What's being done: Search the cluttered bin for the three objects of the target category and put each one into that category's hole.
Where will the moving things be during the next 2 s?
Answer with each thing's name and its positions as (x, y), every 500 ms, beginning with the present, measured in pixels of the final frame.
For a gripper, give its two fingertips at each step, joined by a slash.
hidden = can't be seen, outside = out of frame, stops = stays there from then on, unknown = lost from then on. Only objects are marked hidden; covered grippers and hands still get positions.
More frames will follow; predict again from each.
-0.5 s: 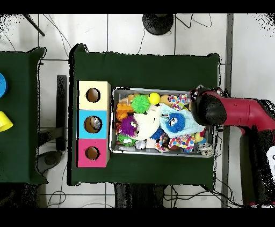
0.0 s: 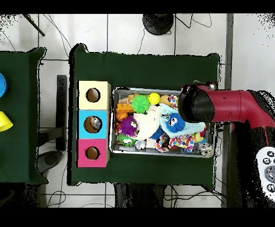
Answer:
gripper: (201, 84)/(201, 84) (199, 83)/(200, 83) (202, 87)/(202, 87) (191, 90)/(191, 90) (178, 94)/(178, 94)

